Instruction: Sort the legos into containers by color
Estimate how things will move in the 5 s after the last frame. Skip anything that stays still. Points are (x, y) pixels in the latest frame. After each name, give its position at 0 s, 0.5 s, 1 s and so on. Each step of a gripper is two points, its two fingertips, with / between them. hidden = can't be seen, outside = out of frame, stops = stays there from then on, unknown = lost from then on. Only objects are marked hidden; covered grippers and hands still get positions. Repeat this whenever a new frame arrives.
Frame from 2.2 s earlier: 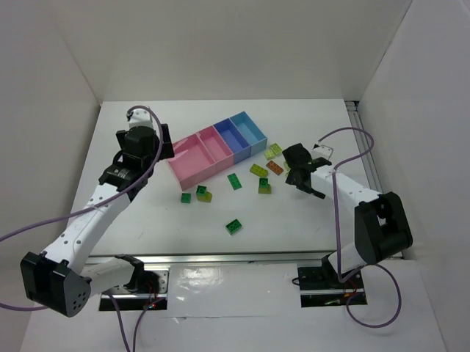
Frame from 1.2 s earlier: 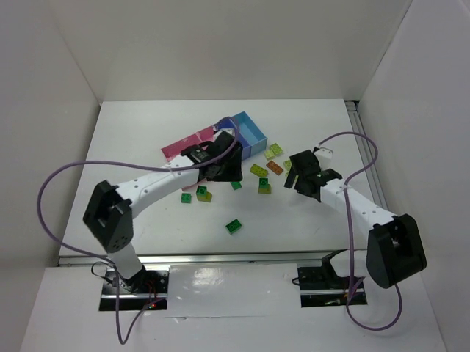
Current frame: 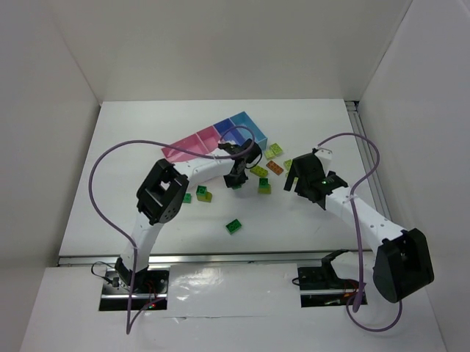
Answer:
long dark green brick: (234, 181) hidden (198, 163) (198, 163) (198, 163) hidden hidden (198, 163) hidden (198, 163) (198, 163)
small dark green square brick: (186, 198) (186, 198) (186, 198) (186, 198) (186, 198) (187, 199) (187, 186) (185, 172) hidden (181, 171) (181, 171)
robot's left gripper: (232, 186)/(236, 185) (212, 156)/(216, 154) (185, 151)/(198, 147) (195, 175)/(210, 173) (170, 205)/(189, 200) (177, 199)/(190, 194) (184, 193)/(190, 191) (175, 164)/(193, 157) (208, 193)/(230, 198) (224, 224)/(241, 235) (232, 222)/(236, 226)
robot's right gripper: (292, 185)/(316, 193) (293, 186)/(316, 193) (293, 186)/(316, 193) (293, 188)/(317, 195) (291, 189)/(315, 195) (294, 186)/(318, 193) (294, 187)/(318, 194) (286, 188)/(310, 193) (279, 191)/(303, 194) (283, 192)/(307, 198) (284, 192)/(308, 198)

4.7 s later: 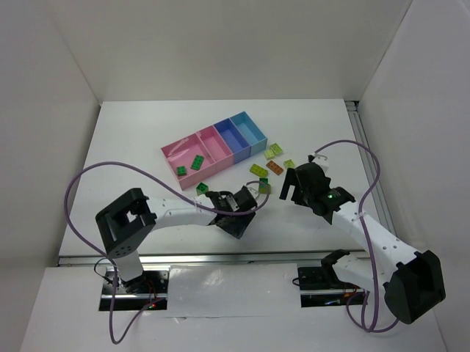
small pale lime brick: (289, 165) (289, 165) hidden hidden hidden hidden hidden (253, 137) stops
robot's left gripper: (225, 224)/(239, 233) (231, 208)/(236, 210) (187, 149)/(192, 149) (175, 163)/(197, 159) (186, 164)/(208, 161) (184, 169)/(205, 165) (177, 165)/(198, 160) (177, 166)/(198, 161) (194, 180)/(215, 181) stops
robot's right gripper: (284, 192)/(307, 198) (285, 191)/(309, 197) (283, 177)/(306, 183) (284, 171)/(304, 176) (286, 166)/(299, 169) (285, 156)/(294, 158) (253, 120)/(261, 122) (254, 127)/(271, 131) (278, 158)/(298, 163) (279, 168)/(299, 171) (285, 175)/(293, 177)

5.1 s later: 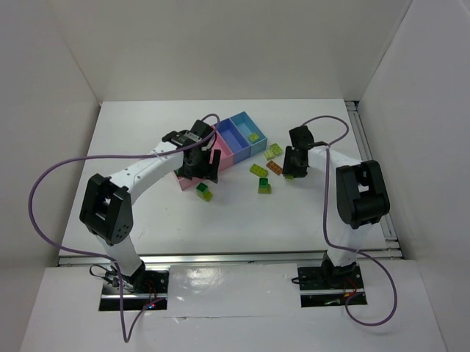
pale lime rectangular brick: (290, 175) hidden (245, 136) stops
dark green cube brick: (264, 183) (264, 183) (264, 183) (264, 183) (264, 183) (264, 183) (264, 183) (248, 191) (246, 192) (246, 192) hidden
olive lime rectangular brick: (264, 189) (264, 189) (264, 189) (264, 189) (264, 189) (264, 189) (264, 189) (248, 196) (246, 197) stops
small olive lime brick: (263, 186) (263, 186) (263, 186) (263, 186) (263, 186) (263, 186) (263, 186) (248, 194) (246, 195) stops
robot's left gripper: (192, 178)/(213, 181) (185, 172)/(206, 173) (184, 171)/(206, 171) (184, 173)/(206, 173) (184, 173)/(206, 173) (185, 173)/(206, 174) (187, 174)/(208, 175) (192, 174)/(213, 175) (228, 185)/(248, 194) (234, 186)/(249, 194) (239, 191)/(246, 195)
robot's right gripper: (285, 174)/(293, 176) (262, 117)/(270, 118) (242, 124)/(258, 127) (271, 142)/(286, 145) (267, 158)/(286, 161) (260, 167)/(280, 170) (255, 175)/(272, 177) (237, 184)/(252, 185) (282, 173)/(300, 180) (287, 178)/(305, 186) (290, 178)/(308, 186)

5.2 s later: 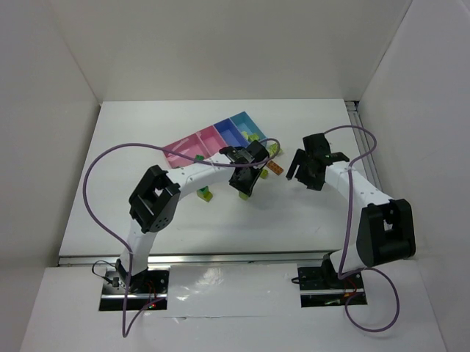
olive lime rectangular brick: (244, 194) (244, 180) (238, 164) (237, 167) (239, 168) (245, 169) (252, 171) (250, 173) (247, 175) stops
small olive lime brick: (244, 192) (241, 178) (233, 161) (232, 163) (235, 164) (241, 167) (249, 169) (247, 172) (244, 173) (242, 172) hidden
robot's left gripper: (241, 189)/(246, 192) (225, 163)/(229, 164) (228, 163)/(230, 163) (230, 165)/(231, 165) (227, 165)/(228, 165) (204, 150)/(208, 149) (179, 154)/(200, 152) (217, 158)/(229, 159) (239, 171)/(243, 173) (235, 172)/(239, 173) (243, 174)/(244, 175)
robot's right gripper: (290, 178)/(308, 186) (269, 170)/(283, 175) (247, 168)/(252, 167) (234, 163)/(237, 162) (234, 162)/(236, 162) (247, 163)/(252, 164) (254, 166)/(260, 167) (248, 168)/(253, 168) (244, 167)/(247, 167) stops

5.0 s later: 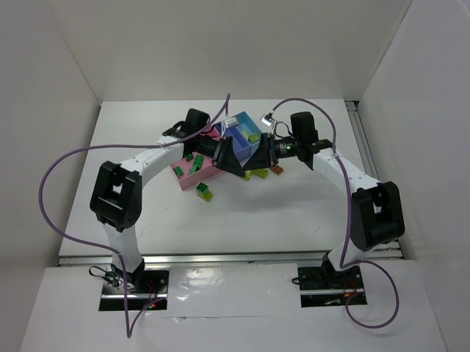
olive lime rectangular brick: (246, 175) (247, 173) (248, 167) (244, 153) (235, 137) (218, 147) hidden hidden (220, 152) stops
small olive lime brick: hidden hidden (229, 159) (218, 153) (211, 152) (211, 152) hidden hidden hidden hidden (211, 152)
dark green cube brick: (202, 188) (202, 188) (202, 188) (202, 188) (202, 188) (202, 188) (202, 188) (202, 188) (202, 188) (205, 185) (210, 179)
olive lime rectangular brick: (205, 195) (205, 195) (205, 195) (205, 195) (205, 195) (205, 195) (205, 195) (205, 195) (205, 195) (210, 190) (218, 183)
robot's left gripper: (243, 174)/(244, 175) (241, 173)/(242, 173) (226, 160)/(228, 160) (211, 144)/(216, 143) (203, 143)/(220, 138) (167, 130)/(186, 123) (183, 167)/(203, 167) (199, 180)/(214, 186) (197, 184)/(207, 187) (204, 187)/(204, 187) (211, 175)/(211, 175)
robot's right gripper: (243, 167)/(245, 167) (243, 166)/(245, 165) (246, 159)/(250, 160) (249, 138)/(255, 140) (232, 131)/(239, 133) (207, 134)/(221, 136) (235, 146)/(245, 147) (254, 163)/(267, 165) (254, 163)/(267, 164) (254, 163)/(267, 165) (241, 175)/(258, 170)

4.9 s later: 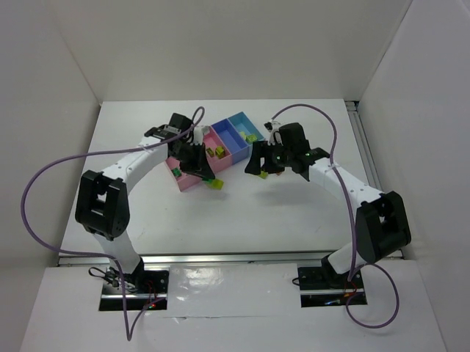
dark green cube brick: (209, 180) (214, 174) hidden hidden (206, 167) (189, 160) (184, 164) stops
olive lime rectangular brick: (216, 184) (225, 179) hidden hidden hidden hidden (242, 176) (239, 178) stops
robot's left gripper: (207, 177)/(207, 177) (216, 172)/(216, 172) (216, 172)/(216, 172) (213, 170)/(213, 170) (205, 166)/(205, 166) (178, 157)/(199, 152) (211, 160)/(219, 159) (225, 170)/(229, 170) (231, 175)/(233, 175) stops
robot's right gripper: (245, 170)/(261, 168) (220, 185)/(236, 170) (217, 182)/(232, 169) (216, 180)/(222, 174) (233, 181)/(240, 176) (242, 175)/(249, 172) (237, 176)/(241, 173) (233, 176)/(236, 174) (233, 178)/(235, 177) (233, 179)/(235, 178) (235, 177)/(239, 175)

